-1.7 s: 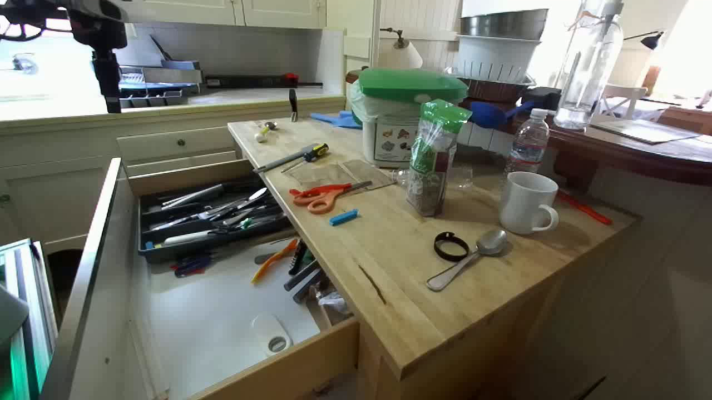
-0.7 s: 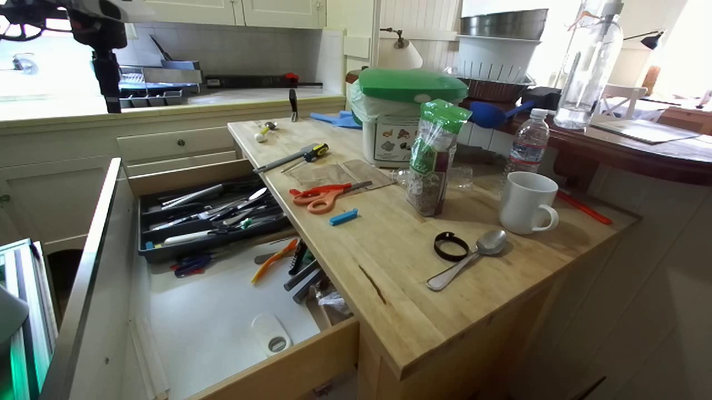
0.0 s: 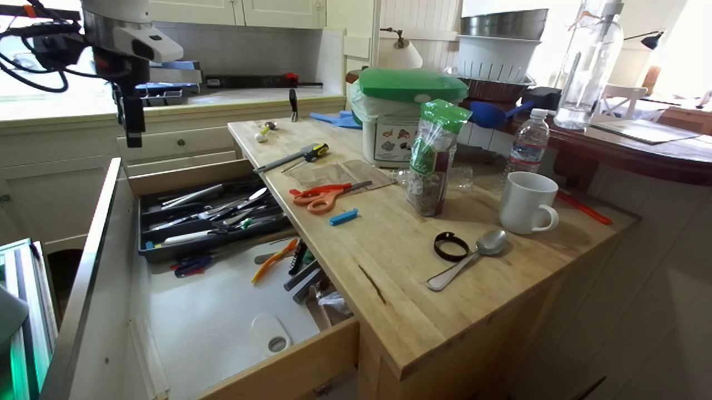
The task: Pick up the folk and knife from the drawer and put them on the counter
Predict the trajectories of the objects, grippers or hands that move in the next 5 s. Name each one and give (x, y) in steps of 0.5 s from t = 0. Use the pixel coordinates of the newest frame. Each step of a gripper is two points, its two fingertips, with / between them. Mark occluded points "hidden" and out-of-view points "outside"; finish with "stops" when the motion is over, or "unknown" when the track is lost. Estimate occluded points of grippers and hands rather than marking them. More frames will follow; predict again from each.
silver fork: (239, 223) (239, 223) (239, 223) (239, 223) (239, 223) (239, 223) (239, 223) (239, 223) (239, 223) (236, 219) (228, 204)
gripper: (138, 150)/(128, 129) (169, 167)/(152, 147) (192, 173)/(181, 152) (211, 199)/(206, 180) (214, 204)/(209, 186) (212, 214)/(209, 199) (215, 230)/(213, 216) (225, 237)/(223, 222) (229, 241)/(227, 228) (223, 237)/(223, 232) (213, 217)/(213, 216)

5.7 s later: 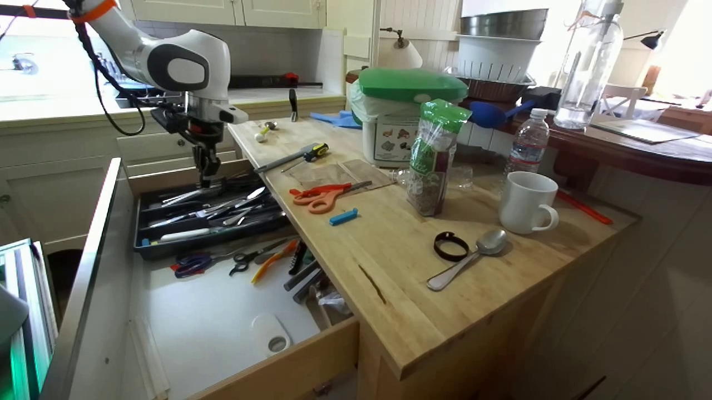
silver fork: (216, 183) (200, 152) (234, 138) (264, 135) (294, 133) (303, 135) stops
gripper: (206, 189)/(206, 189) (183, 161)/(183, 160) (215, 149)/(215, 149) (275, 137)/(274, 137) (292, 135)/(291, 135) (287, 138)/(285, 137) (253, 118)/(244, 114) (212, 163)/(192, 156) (188, 205)/(179, 194) (195, 226)/(198, 211) (209, 226)/(209, 212)

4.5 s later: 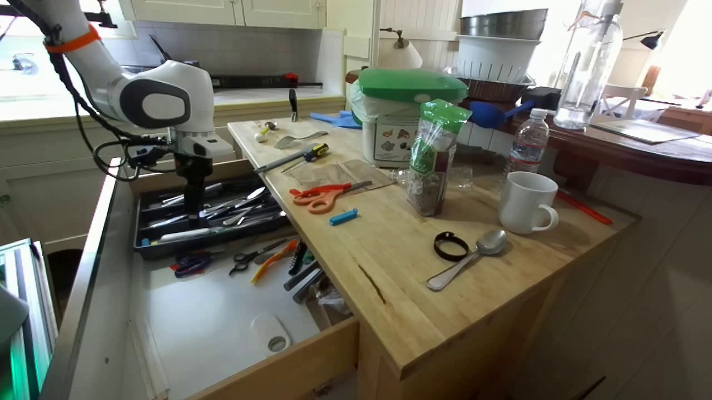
gripper: (196, 227)/(199, 212) (210, 226)/(210, 212) (225, 226)/(222, 213) (228, 228)/(224, 217) (224, 234)/(221, 223) (224, 232)/(223, 227) (225, 228)/(225, 228) (225, 225)/(225, 221) (228, 221)/(225, 212) (236, 227)/(232, 219) (247, 221)/(242, 215)

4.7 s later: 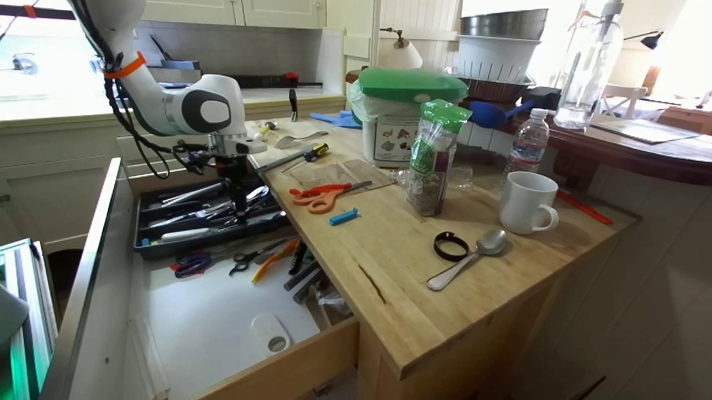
green and black knife: (202, 229) (202, 229) (202, 229) (203, 230) (202, 223) (197, 194) (216, 162) (250, 157) (268, 161) (293, 177) (312, 185)
gripper: (243, 224)/(238, 216) (246, 223)/(240, 217) (241, 228)/(236, 222) (238, 230)/(235, 226) (235, 227)/(234, 226) (231, 188)/(231, 187) (252, 154)/(253, 153) (291, 158)/(294, 155) (293, 163)/(297, 160) (321, 192)/(326, 189) (347, 205)/(353, 202)

